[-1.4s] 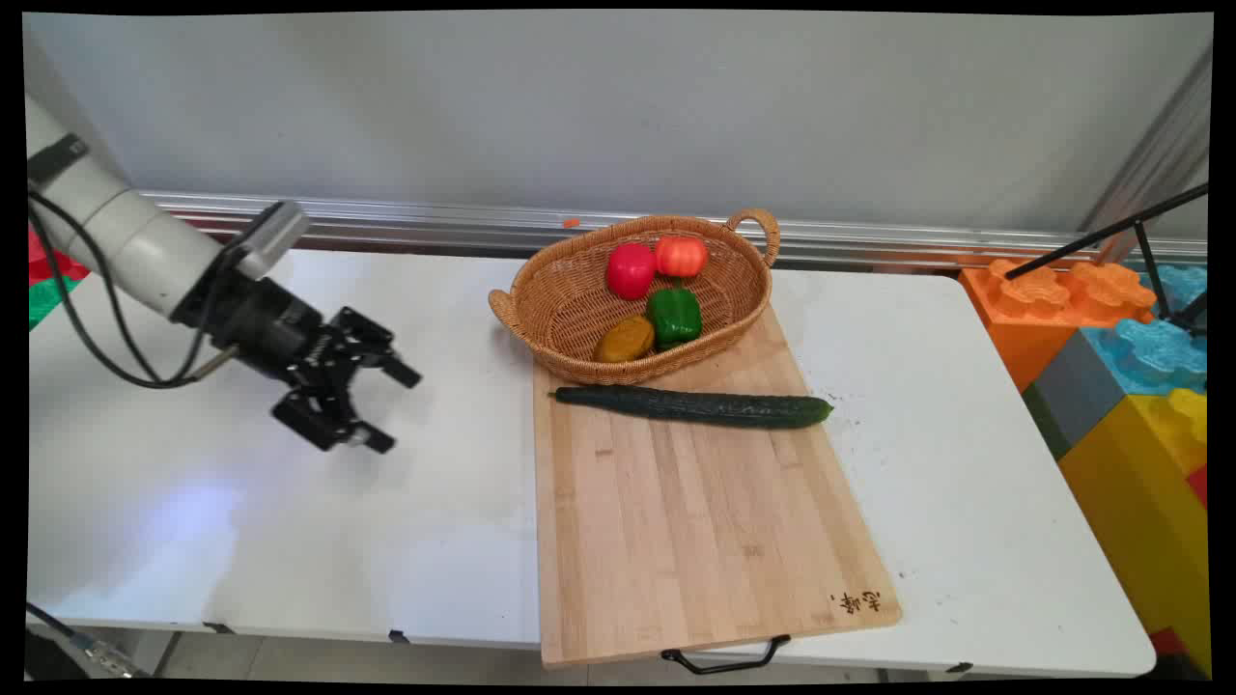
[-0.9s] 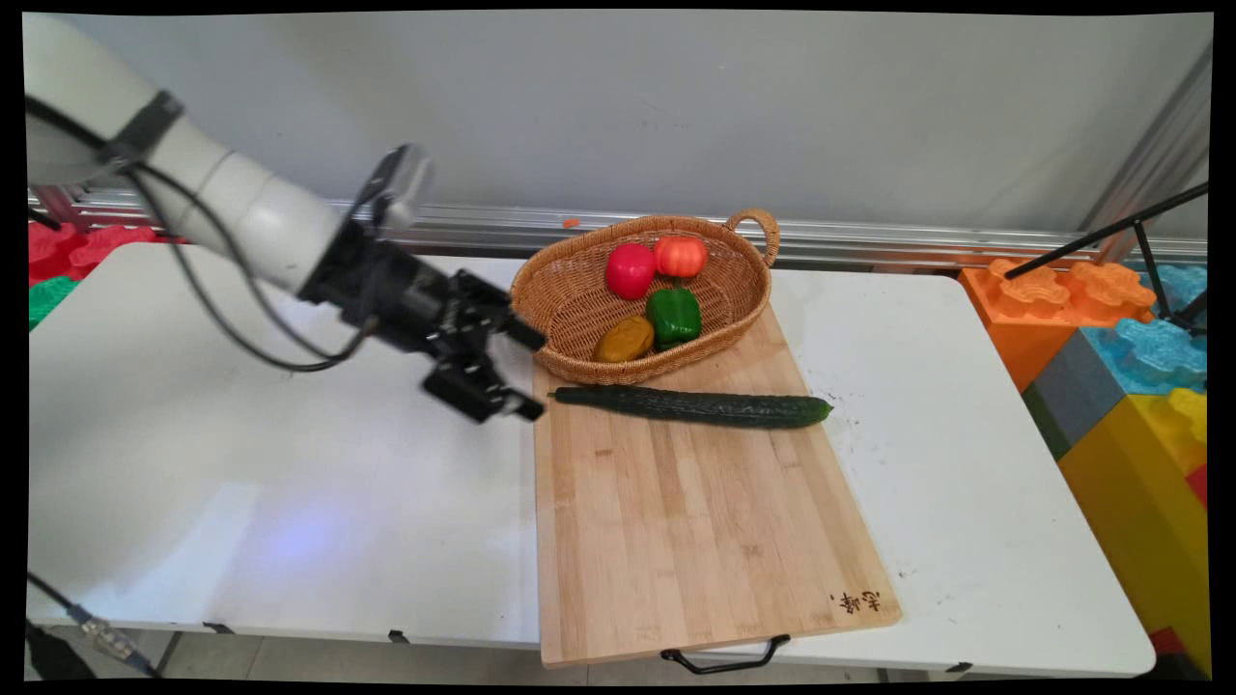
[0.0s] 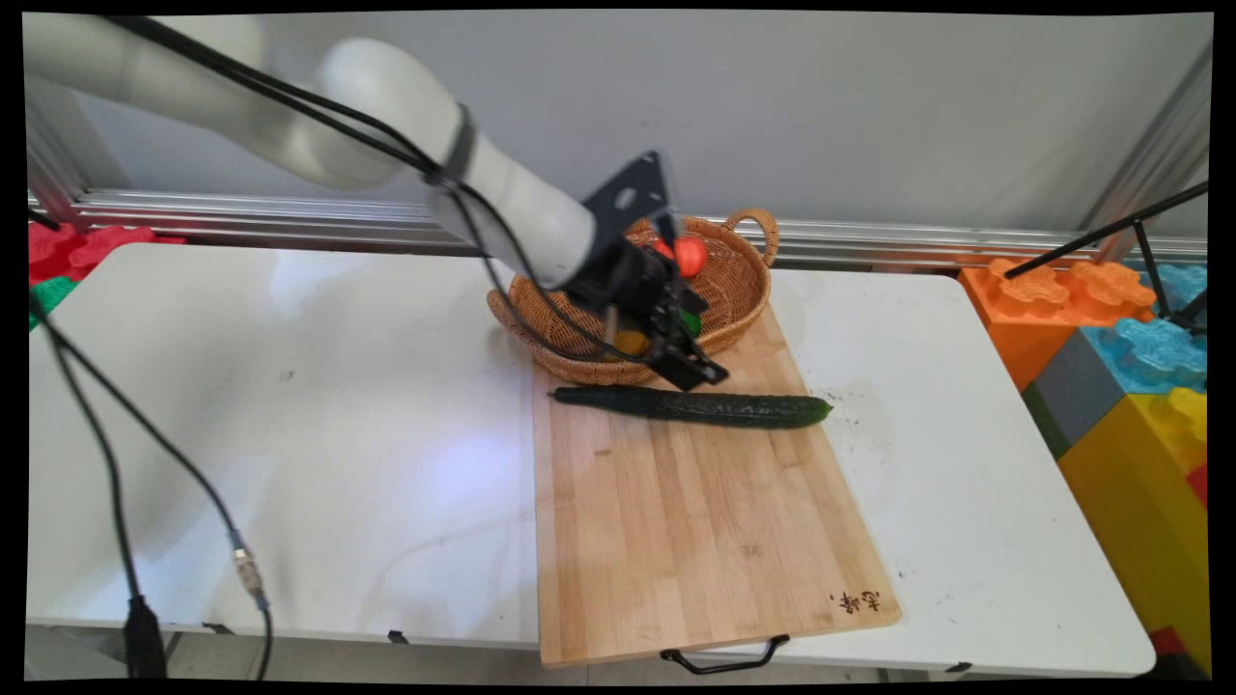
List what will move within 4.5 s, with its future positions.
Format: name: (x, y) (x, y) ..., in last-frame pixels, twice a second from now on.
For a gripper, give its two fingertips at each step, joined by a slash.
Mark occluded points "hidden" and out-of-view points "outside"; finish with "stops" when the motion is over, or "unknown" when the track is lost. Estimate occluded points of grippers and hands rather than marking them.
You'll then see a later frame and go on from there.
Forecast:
green cucumber: (695, 407) (695, 407) (695, 407) (695, 407) (694, 407) (688, 405) (682, 362) (678, 302) (679, 275) (680, 257)
robot gripper: (703, 311)/(722, 376) (735, 345)/(750, 397) (722, 371)/(732, 419) (718, 386)/(726, 436) (718, 391)/(725, 432) (716, 389)/(721, 423) (718, 347)/(723, 377) (721, 286)/(728, 314) (717, 258)/(727, 284) (715, 239)/(726, 265)

